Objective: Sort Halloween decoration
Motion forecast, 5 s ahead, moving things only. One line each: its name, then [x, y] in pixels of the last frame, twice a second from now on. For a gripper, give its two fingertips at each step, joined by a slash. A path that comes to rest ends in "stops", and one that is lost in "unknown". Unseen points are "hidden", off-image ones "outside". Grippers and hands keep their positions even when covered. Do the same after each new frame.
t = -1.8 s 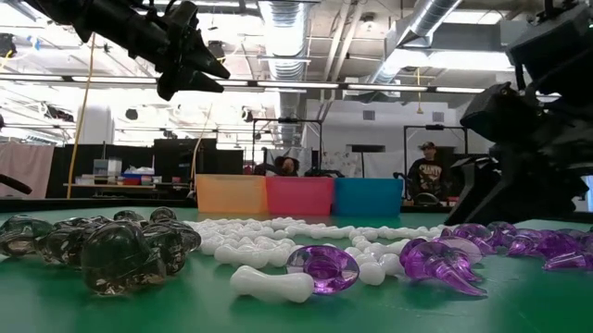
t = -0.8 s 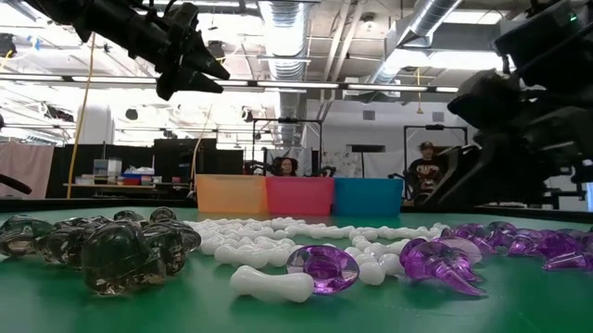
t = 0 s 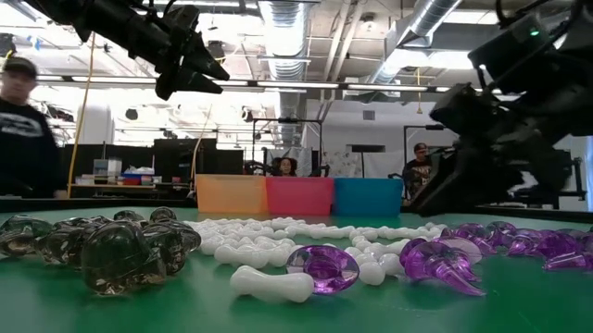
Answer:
white toy bone: [435, 228] [435, 228] [435, 228] [435, 228] [435, 228] [435, 228] [431, 228] [411, 227] [392, 225] [370, 224] [350, 225]
robot's right gripper: [415, 210]/[405, 207] [398, 149]/[392, 160] [409, 102]/[408, 122] [422, 171]/[426, 174] [412, 210]/[419, 210] [428, 218]/[436, 220] [430, 232]/[438, 232] [435, 236]/[437, 236] [410, 193]/[411, 193] [388, 162]/[390, 163] [340, 182]/[340, 185]

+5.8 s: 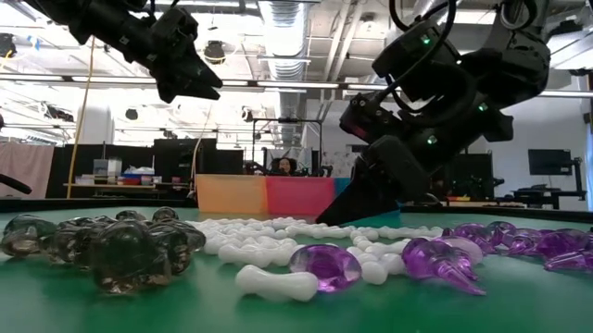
white toy bone: [318, 227] [319, 227] [317, 222] [299, 220] [299, 219] [297, 220] [303, 220] [316, 218] [318, 217] [319, 218] [324, 218]
robot's left gripper: [216, 98]/[219, 88] [215, 100]/[218, 89] [215, 100]/[217, 89] [215, 99]/[217, 89] [214, 100]/[217, 90] [213, 102]/[216, 92] [211, 104]/[214, 95] [211, 105]/[213, 95] [211, 105]/[213, 95] [211, 105]/[213, 95] [207, 110]/[209, 101]
robot's right gripper: [331, 239]/[333, 234] [337, 246]/[338, 243] [332, 224]/[333, 223] [323, 164]/[325, 165] [298, 194]/[303, 197] [297, 230]/[302, 229] [308, 239]/[308, 239] [308, 179]/[308, 179] [315, 176]/[318, 176] [313, 231]/[322, 227] [332, 243]/[332, 243]

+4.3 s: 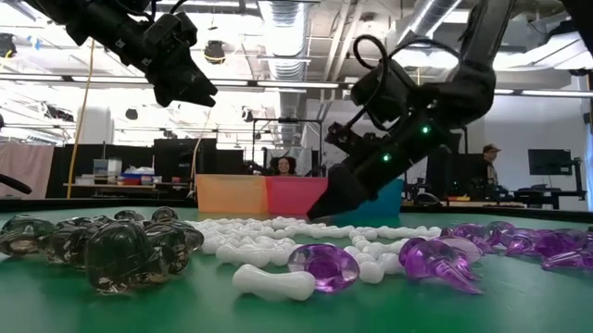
robot's left gripper: [211, 105]/[213, 95] [208, 108]/[210, 99] [207, 110]/[209, 101] [207, 110]/[209, 100] [220, 89]/[220, 79] [220, 94]/[218, 86] [211, 109]/[211, 101] [210, 112]/[210, 104] [210, 113]/[210, 105] [208, 118]/[209, 111] [207, 121]/[209, 114]
robot's right gripper: [309, 216]/[318, 212] [329, 243]/[332, 241] [327, 211]/[327, 211] [336, 150]/[338, 151] [335, 174]/[342, 177] [322, 204]/[332, 204] [326, 222]/[336, 219] [326, 257]/[335, 252] [330, 255]/[331, 254] [325, 215]/[326, 214] [342, 164]/[344, 163]

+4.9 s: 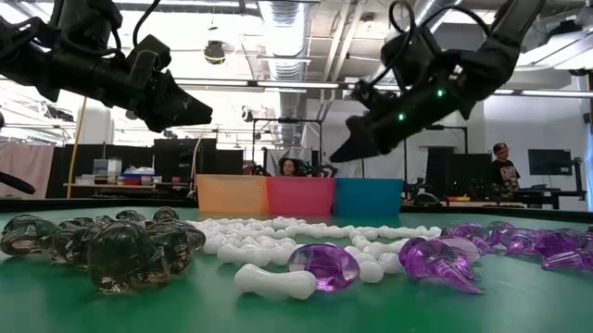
white toy bone: [284, 221] [284, 221] [284, 221] [284, 221] [284, 221] [287, 221] [292, 220] [299, 219] stops
robot's right gripper: [334, 160]/[336, 160] [350, 167]/[355, 166] [329, 132]/[337, 135] [301, 163]/[310, 166] [269, 200]/[280, 197] [280, 217]/[290, 211] [290, 216]/[302, 211] [286, 189]/[297, 187] [289, 225]/[301, 221] [303, 239]/[305, 237] [302, 228]/[303, 228]

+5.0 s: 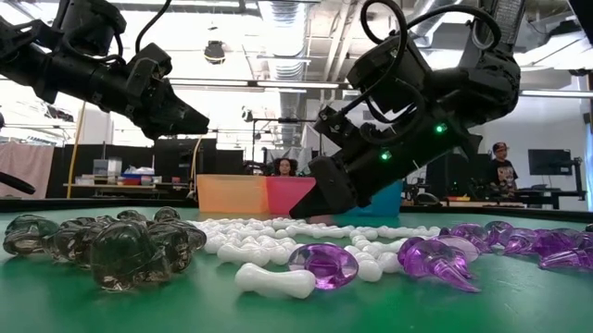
white toy bone: [297, 221] [309, 219] [327, 221] [337, 223] [336, 223] [335, 223] hidden hidden hidden hidden hidden
robot's right gripper: [302, 228]/[303, 228] [302, 179]/[302, 179] [314, 159]/[317, 164] [334, 186]/[330, 189] [340, 188]/[331, 189] [338, 188]/[330, 188] [329, 228]/[322, 224] [341, 278]/[337, 273] [337, 272]/[336, 270] [323, 204]/[323, 203] [327, 140]/[327, 141]

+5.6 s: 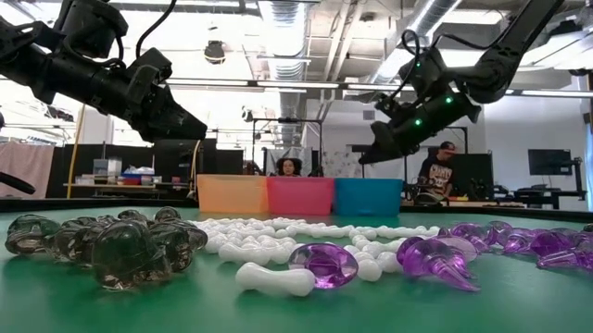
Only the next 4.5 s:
white toy bone: [392, 233] [392, 233] [392, 233] [391, 233] [389, 232] [359, 224] [339, 219] [328, 216] [322, 215] [318, 213]
white toy bone: [411, 233] [411, 233] [411, 233] [411, 233] [410, 233] [385, 227] [372, 224] stops
white toy bone: [428, 232] [428, 232] [428, 232] [428, 232] [428, 232] [422, 231] stops
robot's right gripper: [359, 162]/[362, 162] [342, 114]/[348, 118] [398, 138]/[393, 147] [391, 170]/[385, 175] [392, 229]/[384, 226] [361, 224]/[361, 218] [336, 199]/[337, 198] [328, 187]/[330, 186] [320, 183]/[322, 182] [322, 184]/[325, 183]

